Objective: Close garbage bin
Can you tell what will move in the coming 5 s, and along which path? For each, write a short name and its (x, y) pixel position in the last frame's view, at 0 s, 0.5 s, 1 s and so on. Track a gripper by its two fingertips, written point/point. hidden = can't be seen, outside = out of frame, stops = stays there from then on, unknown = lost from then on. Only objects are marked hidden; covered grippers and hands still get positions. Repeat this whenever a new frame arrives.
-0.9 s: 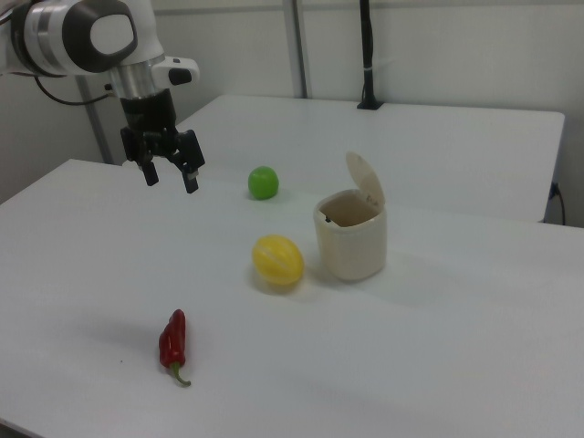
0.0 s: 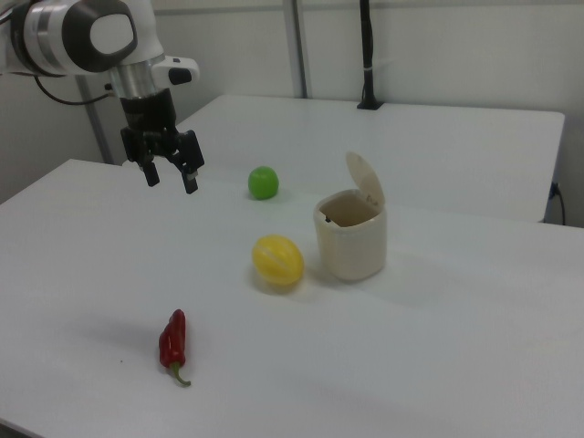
cream garbage bin lid: (365, 180) (365, 180) (365, 180) (365, 180) (365, 180) (365, 180) (365, 180) (359, 182) (354, 185) (352, 193) (351, 201)
gripper: (194, 192)/(160, 186) (183, 196)/(177, 195) (202, 183)/(202, 183) (265, 166)/(265, 166) (327, 147)/(327, 147) (371, 149)/(370, 149) (378, 156)/(378, 156) (373, 159)/(373, 159) (358, 179)/(358, 179) (339, 202)/(339, 202) (339, 212)/(339, 212)

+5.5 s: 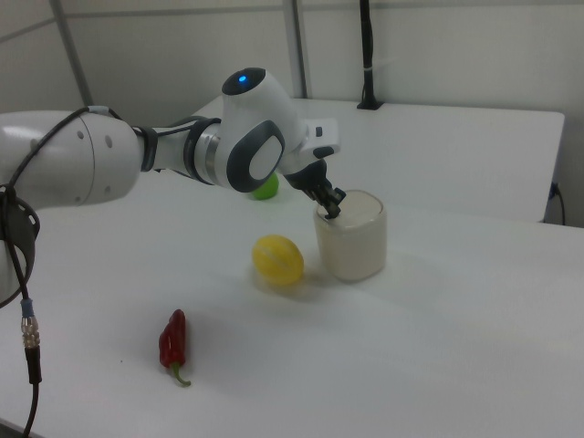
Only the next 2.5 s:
gripper: (339, 214)/(339, 214) (339, 213)/(339, 213) (297, 185)/(297, 185) (221, 190)/(220, 190) (182, 185)/(181, 185) (183, 180)/(162, 178)

